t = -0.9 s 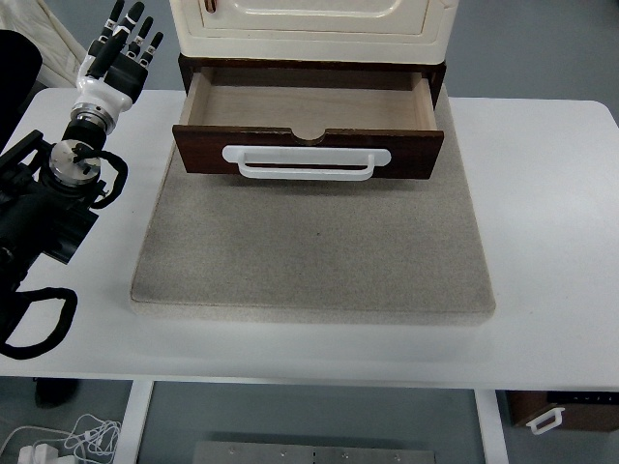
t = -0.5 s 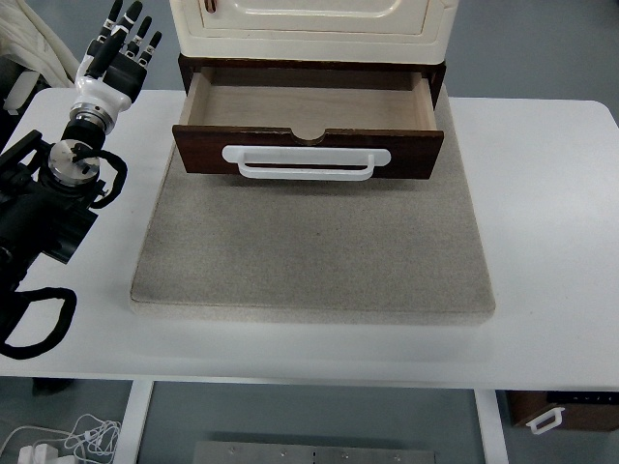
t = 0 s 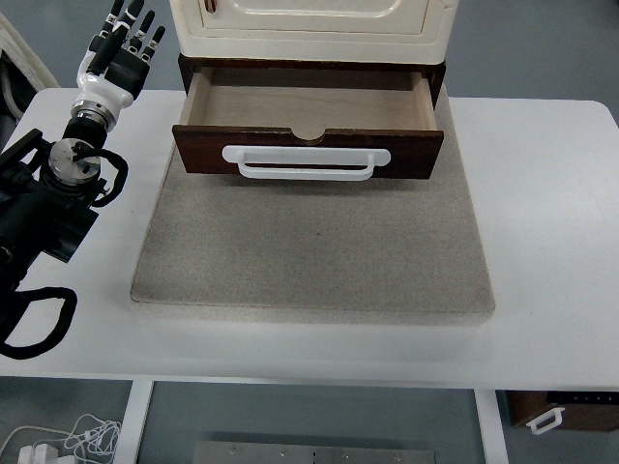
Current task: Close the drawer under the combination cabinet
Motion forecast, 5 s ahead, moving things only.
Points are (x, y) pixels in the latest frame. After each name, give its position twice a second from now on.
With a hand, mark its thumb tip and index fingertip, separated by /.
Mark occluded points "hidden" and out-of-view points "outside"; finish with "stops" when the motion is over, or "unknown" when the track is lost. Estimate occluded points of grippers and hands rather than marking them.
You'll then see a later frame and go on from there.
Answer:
black and white robot hand: (140, 1)/(121, 0) (133, 0)/(113, 0) outside outside outside outside (446, 191)/(513, 65) (399, 309)/(476, 229) (341, 315)/(411, 254) (310, 306)/(373, 258) (313, 281)/(369, 232)

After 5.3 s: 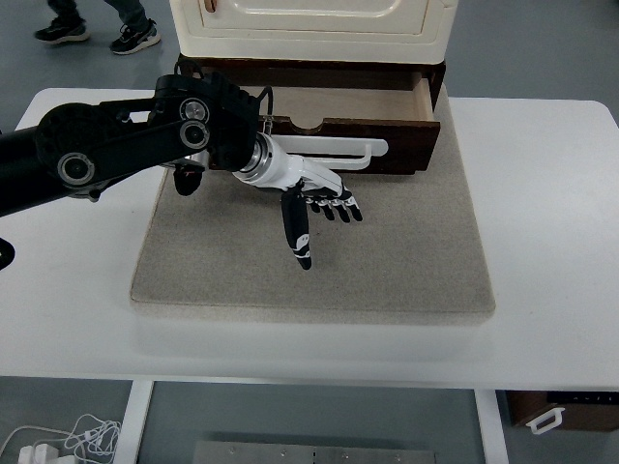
dark wooden drawer with white handle: (308, 119) (308, 109) (309, 101) (309, 97) stops
black and white robot hand: (308, 269)/(361, 219) (302, 244)/(348, 194) (297, 221)/(337, 167) (291, 206)/(327, 154) (285, 195)/(319, 146) (311, 218)/(353, 164) (374, 130)/(433, 48) outside outside outside outside

